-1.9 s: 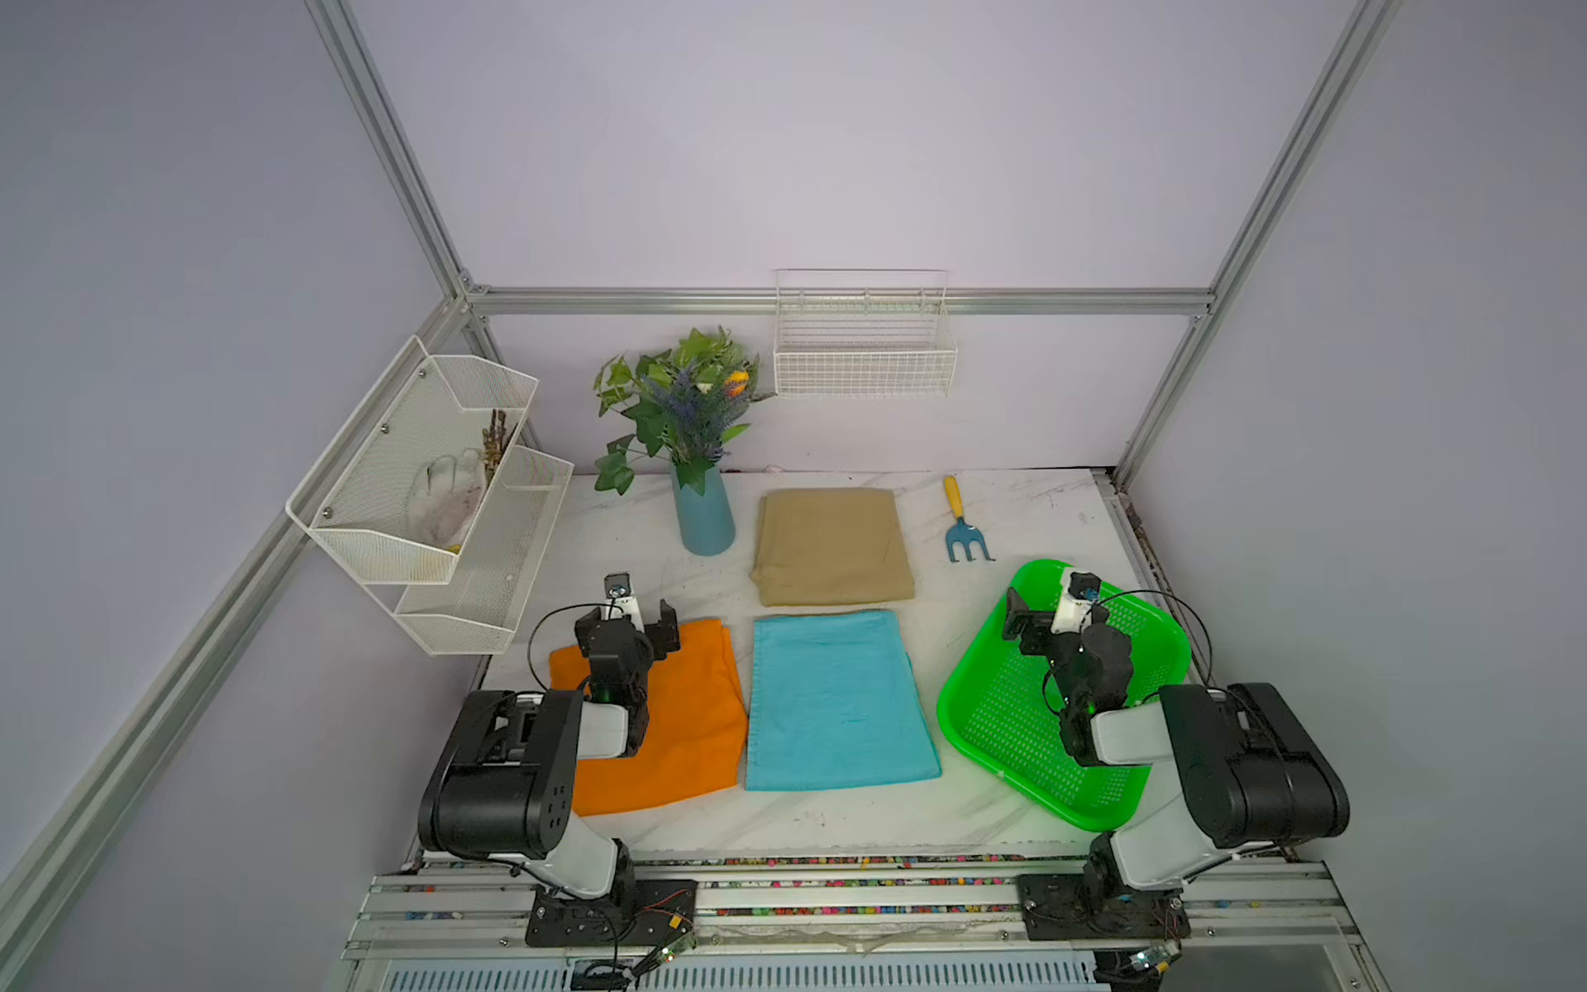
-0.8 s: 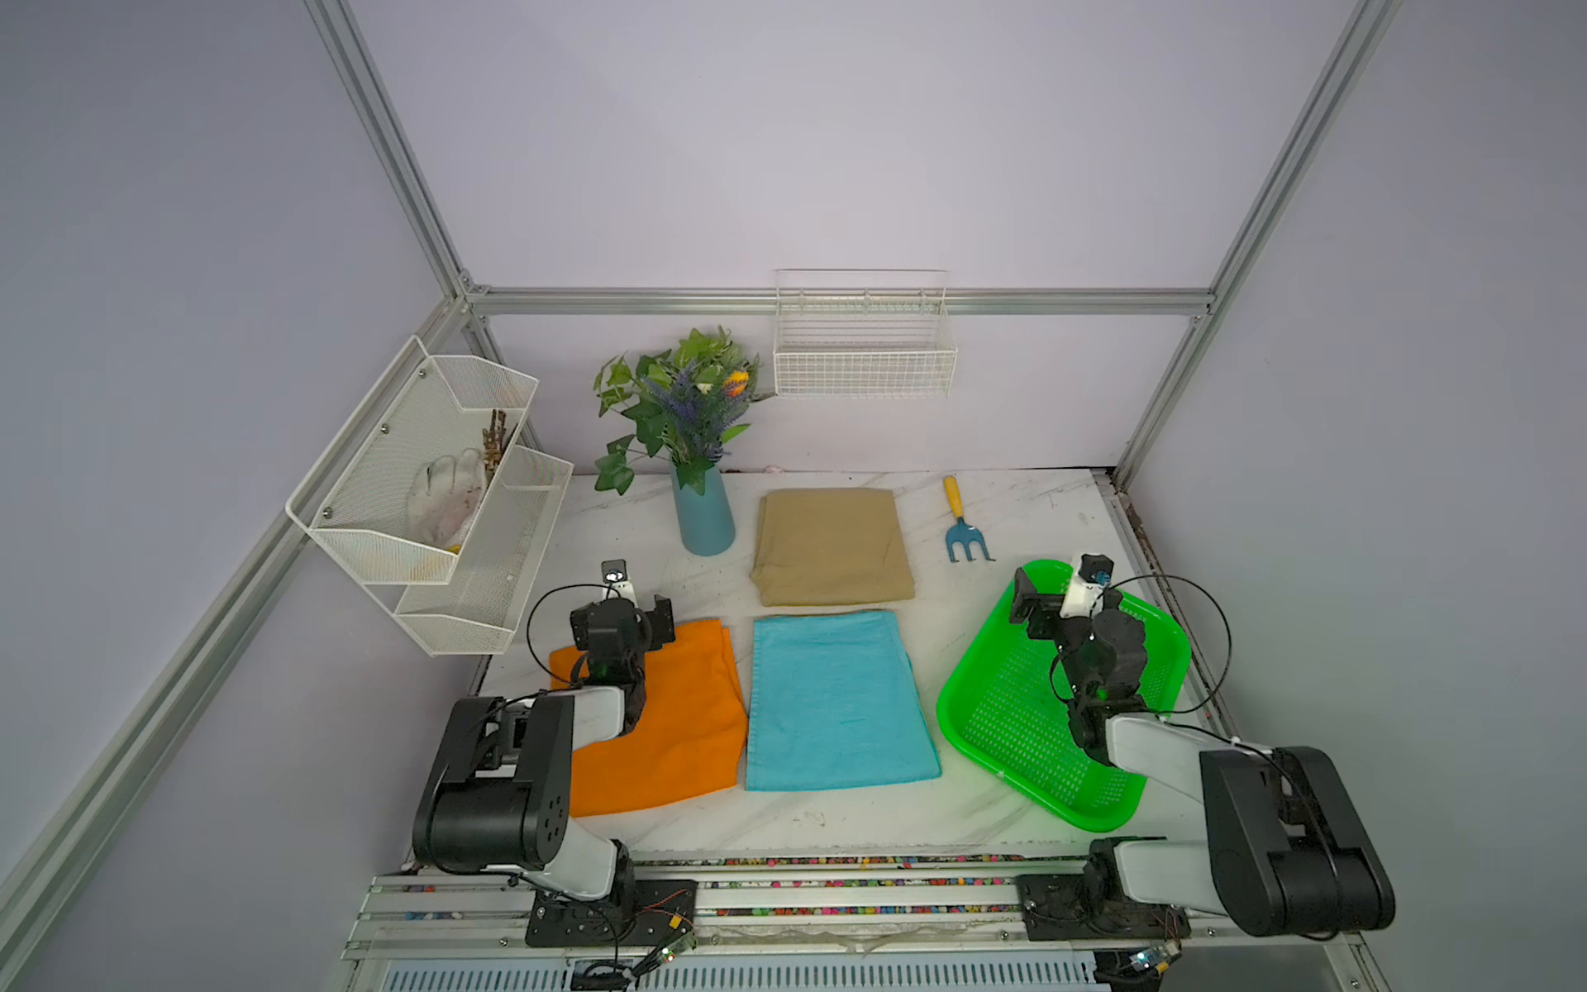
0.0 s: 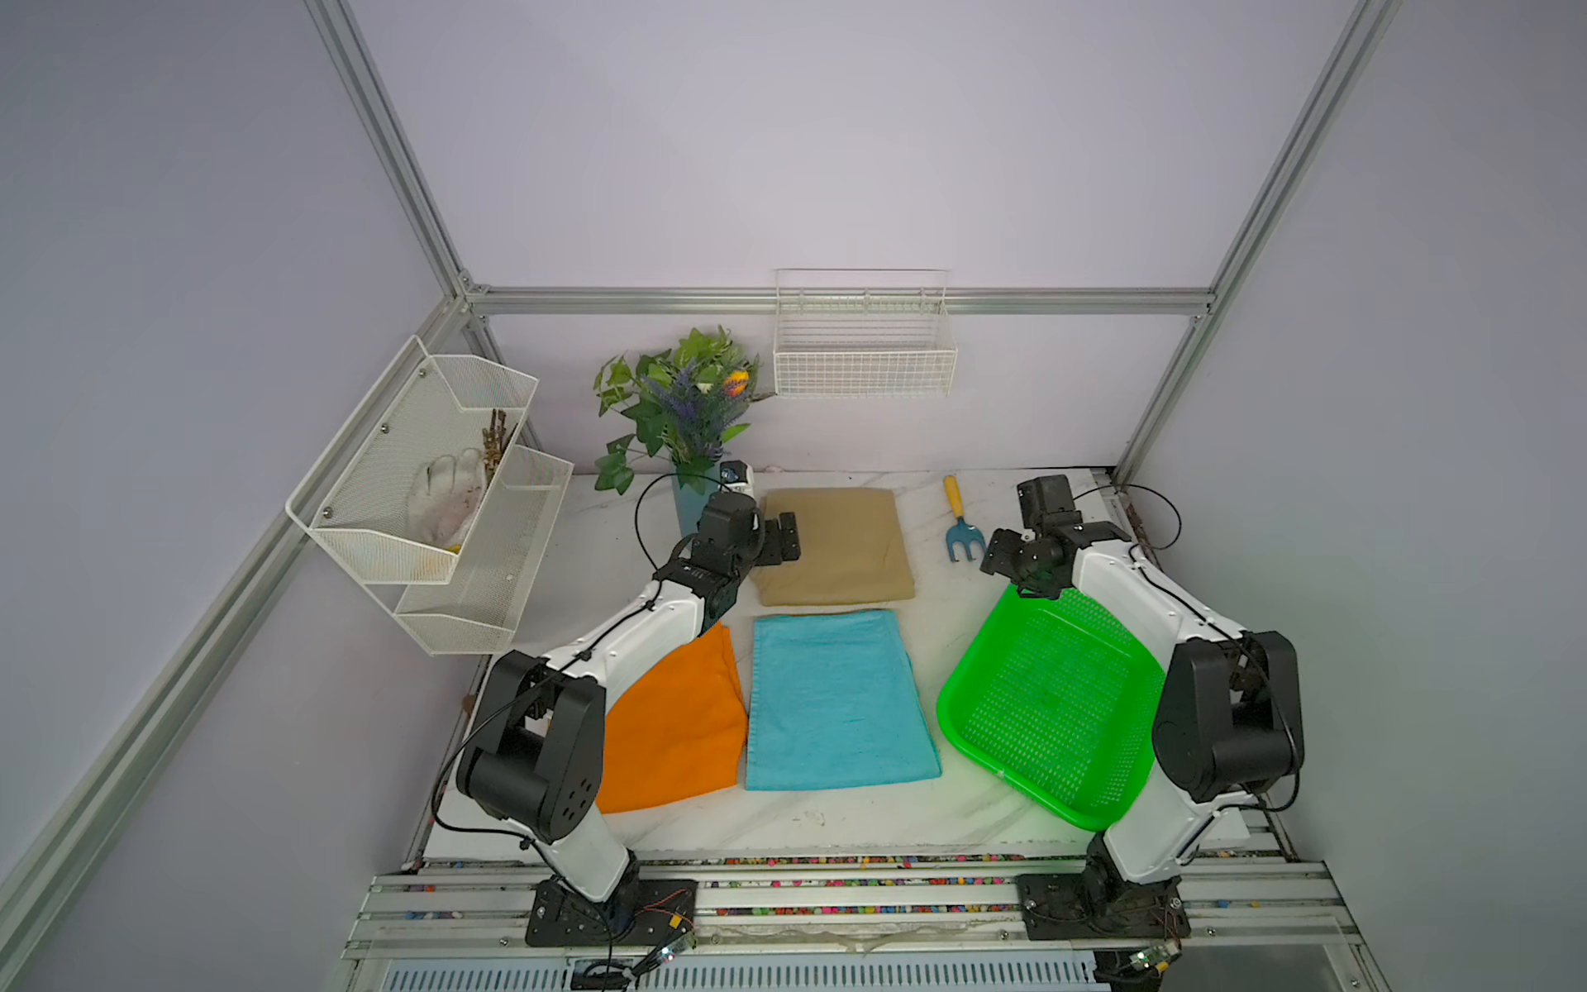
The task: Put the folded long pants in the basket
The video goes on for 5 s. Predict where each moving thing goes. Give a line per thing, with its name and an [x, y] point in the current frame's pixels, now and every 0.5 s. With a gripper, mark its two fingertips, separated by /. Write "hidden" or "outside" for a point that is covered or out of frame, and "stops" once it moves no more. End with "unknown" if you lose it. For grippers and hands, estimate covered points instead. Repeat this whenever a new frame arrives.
tan folded pants: [831, 546] [831, 546] [831, 546] [831, 546] [831, 546] [831, 546] [836, 547] [841, 550] [850, 551] [858, 551] [870, 538]
green plastic basket: [1061, 692] [1078, 688] [1071, 640] stops
robot's left gripper: [733, 523]/[791, 519] [738, 530]/[795, 527] [737, 543]/[793, 539] [724, 552]/[773, 537] [743, 563]/[787, 541] [751, 559]/[792, 535] [776, 565]/[819, 543] [778, 563]/[820, 541] [790, 558]/[829, 538] [824, 556]/[828, 554] [838, 544]/[844, 541]
robot's right gripper: [990, 560]/[1031, 578] [999, 592]/[1015, 600] [978, 563]/[994, 569] [931, 495]/[974, 508] [874, 538]/[909, 551] [870, 539]/[900, 554] [872, 546]/[890, 557] [878, 553]/[881, 555] [895, 557]/[899, 559] [895, 555]/[899, 558] [897, 512]/[902, 515]

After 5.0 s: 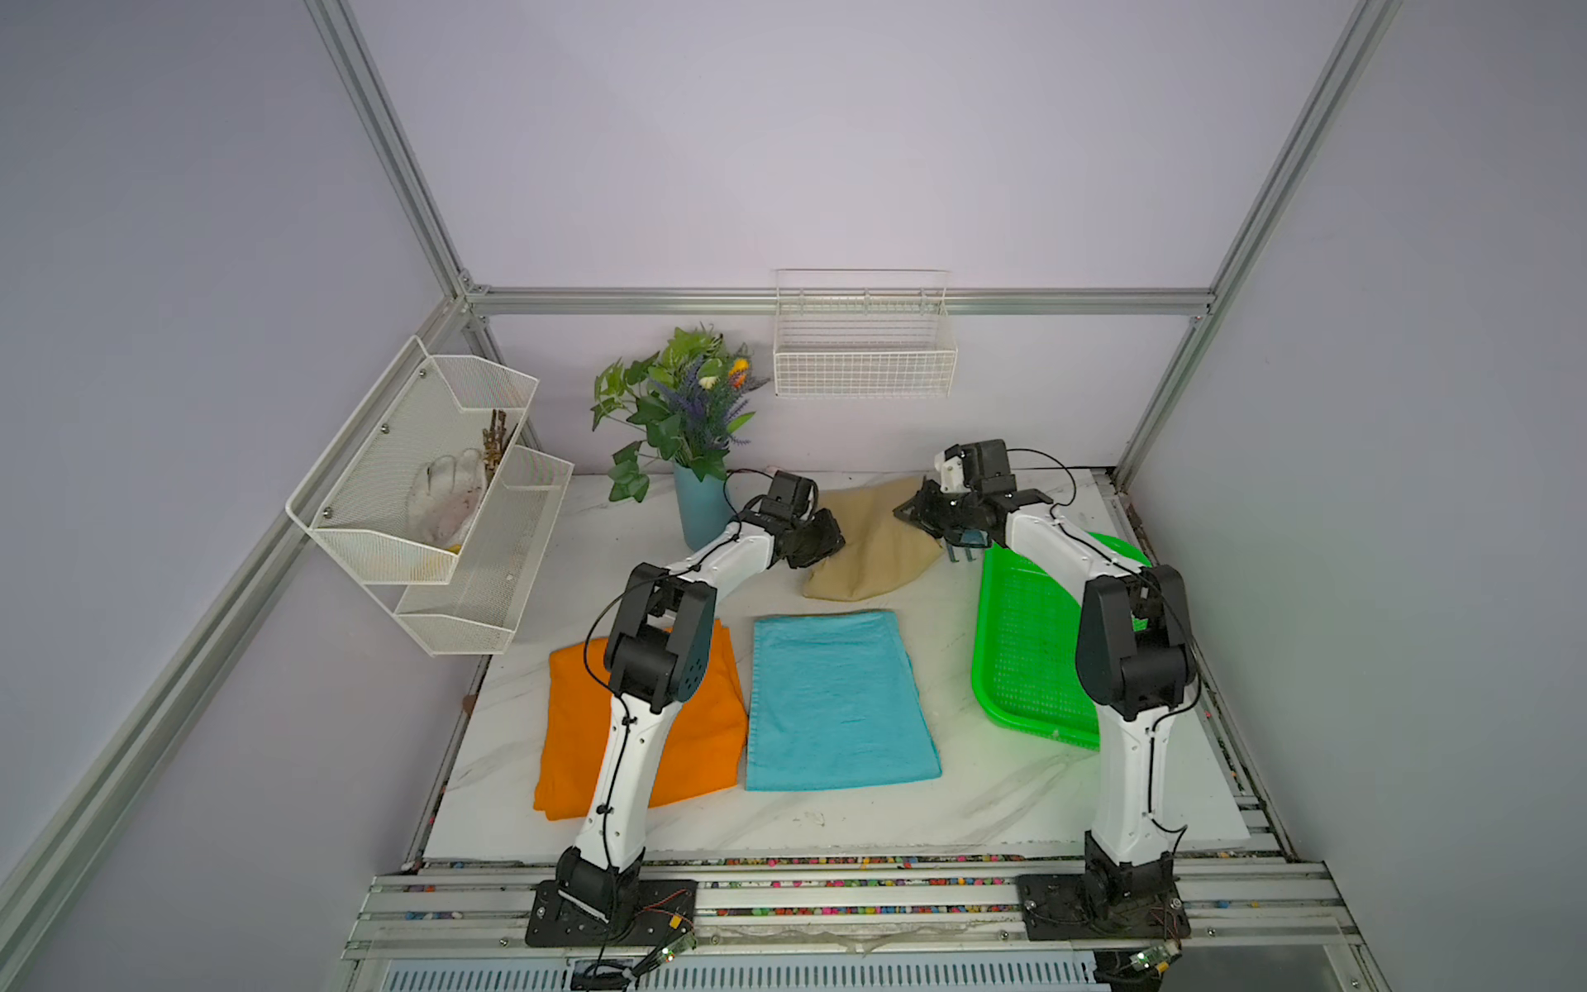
tan folded pants: [870, 538] [910, 523] [997, 557] [1045, 595] [1063, 613] [1068, 649] stops
robot's left gripper: [838, 544]/[844, 541] [869, 514]/[875, 510] [970, 532]/[978, 530] [1004, 580]/[1011, 579] [1037, 591]/[1045, 590] [1009, 600]/[1062, 592] [945, 505]/[998, 497] [776, 557]/[833, 550] [736, 653]/[795, 648] [739, 646]/[798, 639] [739, 630]/[798, 621]
robot's right gripper: [897, 512]/[902, 515] [934, 487]/[939, 489] [1041, 531]/[1047, 533] [1092, 594]/[1099, 598] [1121, 592]/[1128, 596] [1109, 595]/[1169, 630] [1100, 553]/[1155, 582] [886, 611]/[932, 614] [871, 686]/[920, 688] [864, 693]/[906, 695] [873, 672]/[875, 672]

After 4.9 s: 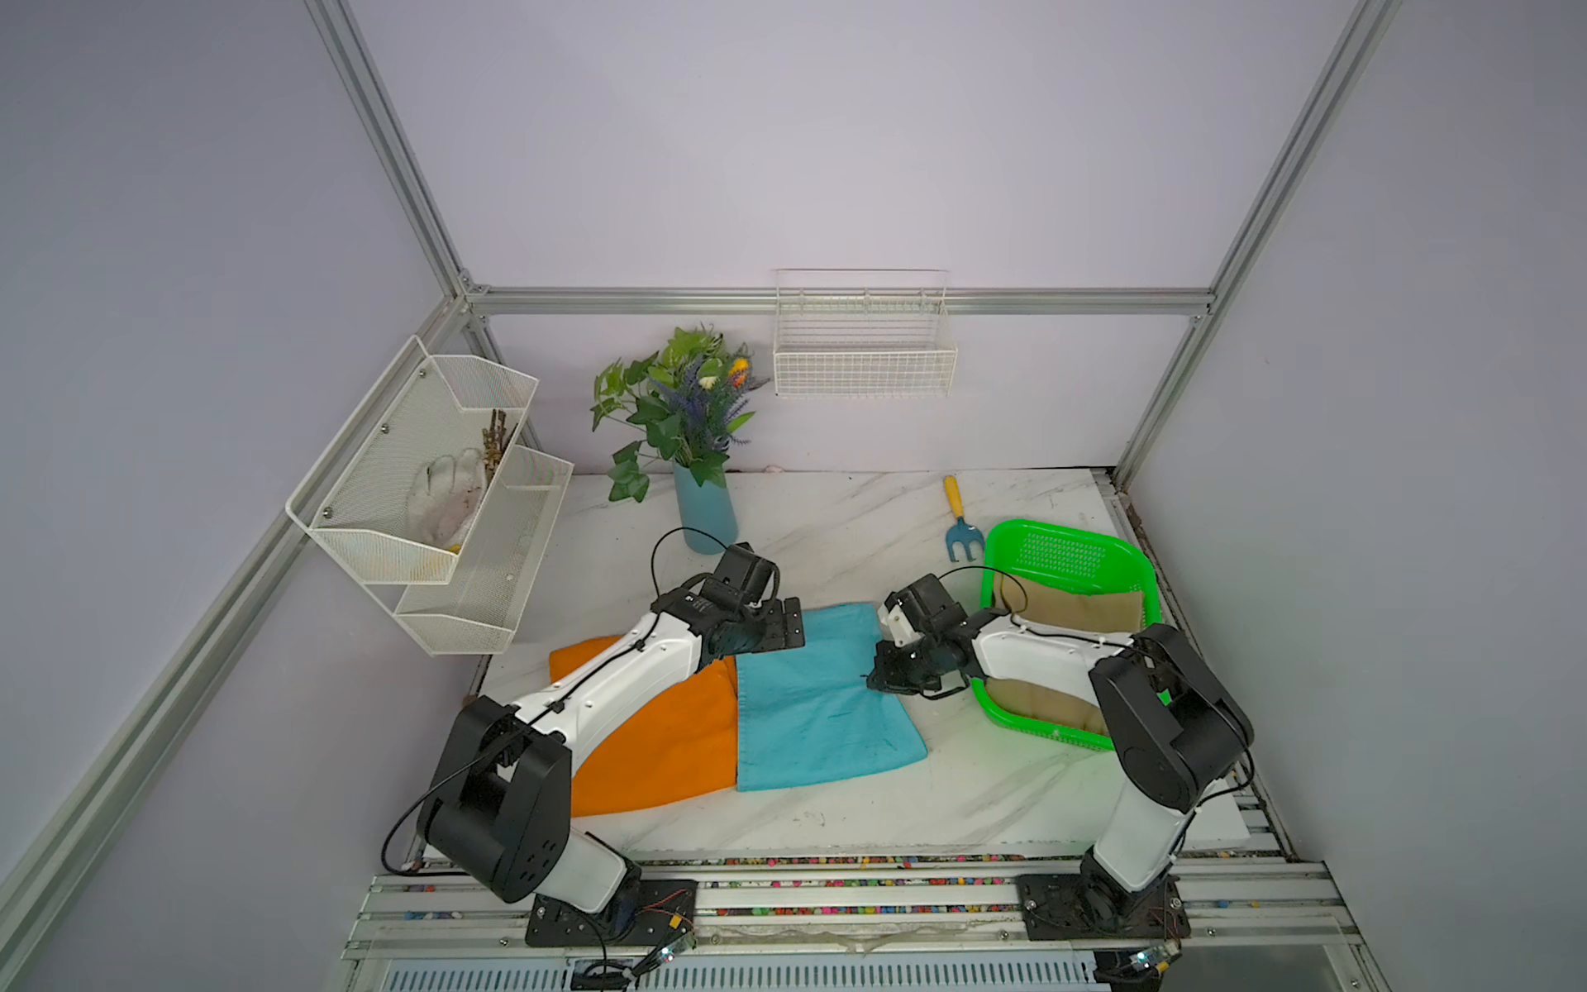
blue folded pants: [823, 697] [858, 640] [859, 626] [860, 611] [897, 593] [990, 570] [1058, 602] [1080, 643] stops
robot's left gripper: [738, 634]/[797, 626] [761, 620]/[817, 611] [785, 639]/[829, 630] [818, 631]/[822, 630] [858, 540]/[863, 539] [963, 508]/[968, 507] [1032, 585]/[1037, 584] [1038, 611]/[1052, 607] [975, 534]/[1028, 526] [809, 517]/[850, 495] [717, 564]/[776, 554]
robot's right gripper: [872, 682]/[874, 683] [904, 628]/[907, 628] [903, 636]/[905, 636] [898, 635]/[901, 636] [888, 547]/[891, 548] [1024, 523]/[1027, 524] [1107, 600]/[1111, 601] [1133, 629]/[1139, 633] [1119, 586]/[1184, 618] [1006, 595]/[1051, 613] [958, 625]/[993, 637]

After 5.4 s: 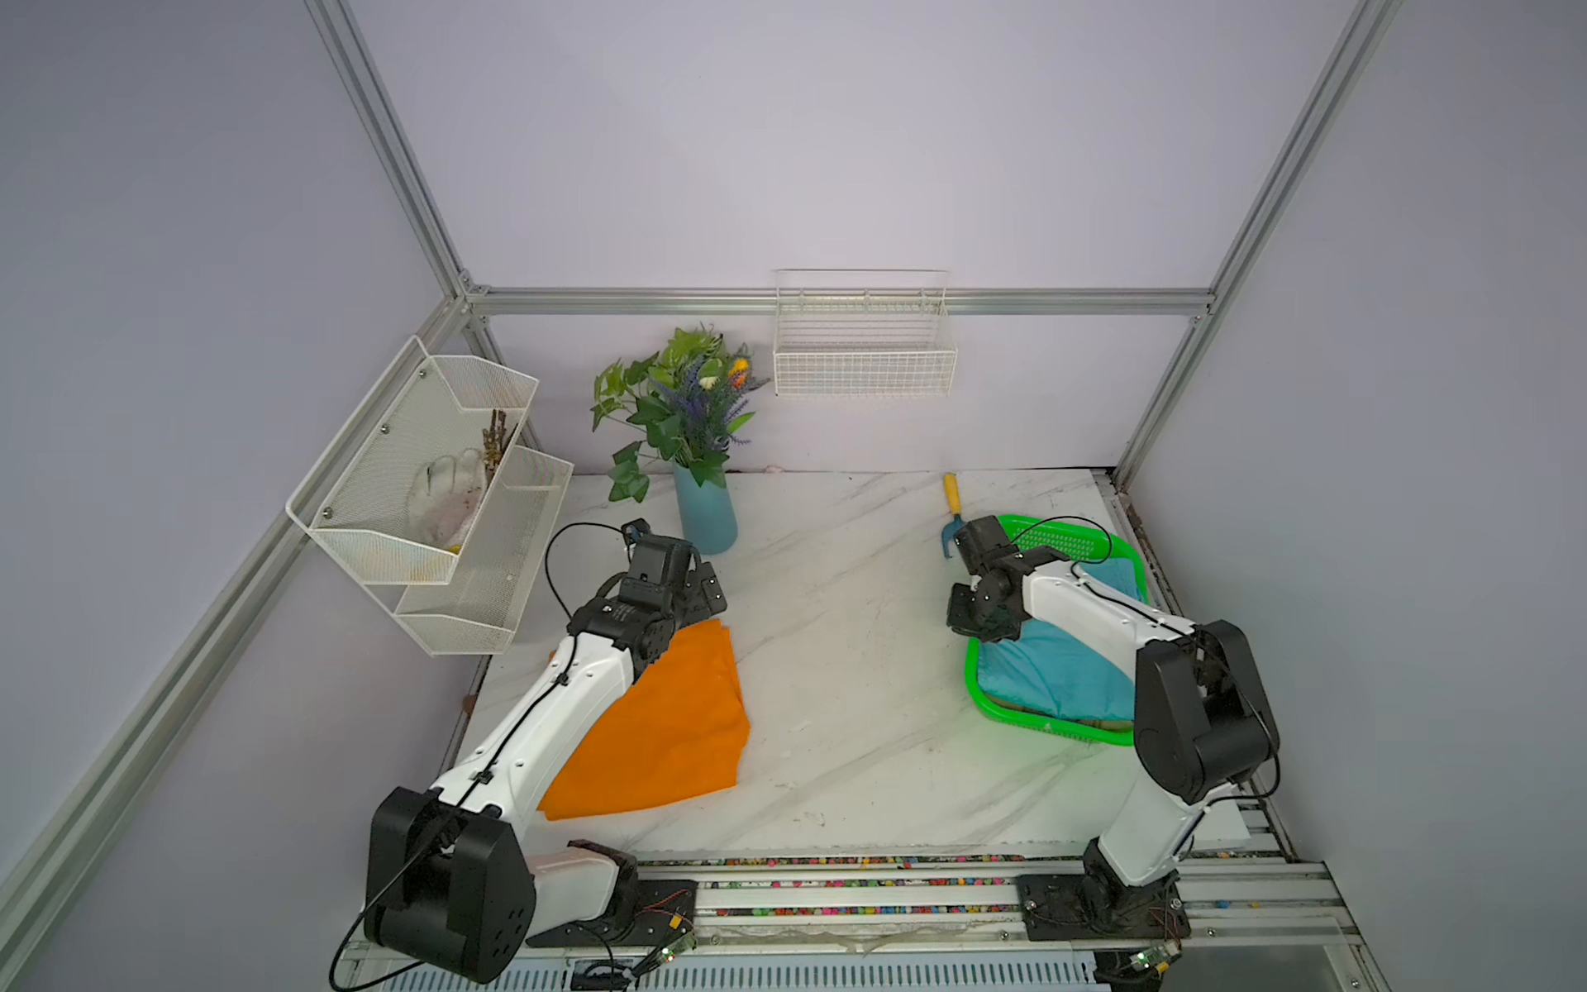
tan folded pants: [1061, 650] [997, 622] hidden hidden hidden hidden hidden hidden hidden hidden hidden
blue folded pants: [1071, 645] [1004, 615] stops
orange folded pants: [642, 719] [642, 719] [662, 694] [682, 670] [703, 657] [720, 647] [723, 646] [735, 641] [770, 632] [783, 626] [805, 591]
green plastic basket: [1061, 630] [997, 603] stops
robot's left gripper: [647, 607]/[708, 584] [631, 640]/[694, 617] [639, 725]/[698, 694] [688, 680]/[741, 658] [705, 634]/[757, 608] [669, 669]/[722, 643] [687, 665]/[741, 642] [701, 650]/[754, 626] [683, 643]/[734, 619] [737, 632]/[747, 627] [764, 603]/[771, 599]
robot's right gripper: [960, 627]/[970, 629] [887, 603]/[920, 609] [824, 574]/[868, 572] [795, 635]/[832, 633] [787, 642]/[824, 643] [774, 628]/[806, 631] [771, 633]/[785, 636] [782, 630]/[790, 631] [824, 622]/[832, 622] [827, 620]/[835, 621] [822, 593]/[830, 594]

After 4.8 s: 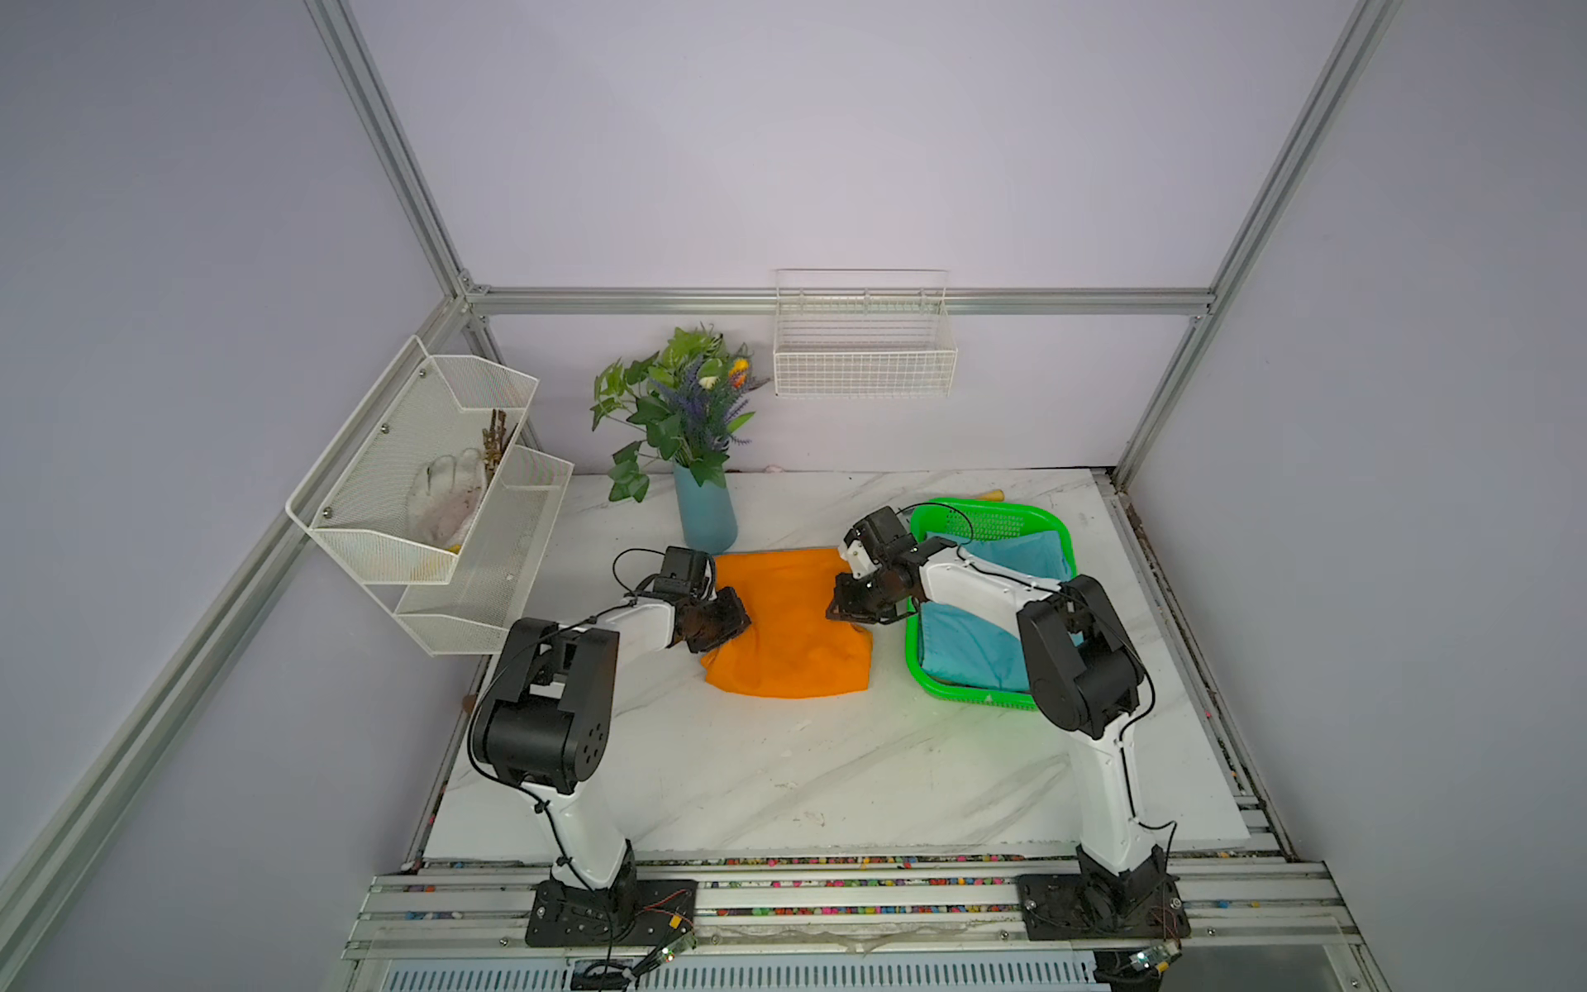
orange folded pants: [789, 622] [831, 543] [942, 526] [999, 587] [996, 605] [992, 605] [989, 604] [986, 601] stops
robot's left gripper: [744, 627]/[750, 623] [804, 540]/[811, 537] [912, 512]/[919, 510] [968, 572]/[976, 570] [941, 587]/[982, 578] [784, 505]/[838, 500] [593, 645]/[657, 642] [588, 631]/[649, 628] [589, 600]/[648, 598] [595, 609]/[651, 602] [613, 613]/[673, 611]
robot's right gripper: [827, 615]/[835, 616] [844, 536]/[852, 537] [967, 514]/[977, 516] [1045, 569]/[1055, 573] [1035, 570]/[1081, 587] [1082, 551]/[1144, 574] [1048, 618]/[1102, 629] [1027, 598]/[1086, 603] [1024, 587]/[1082, 592] stops

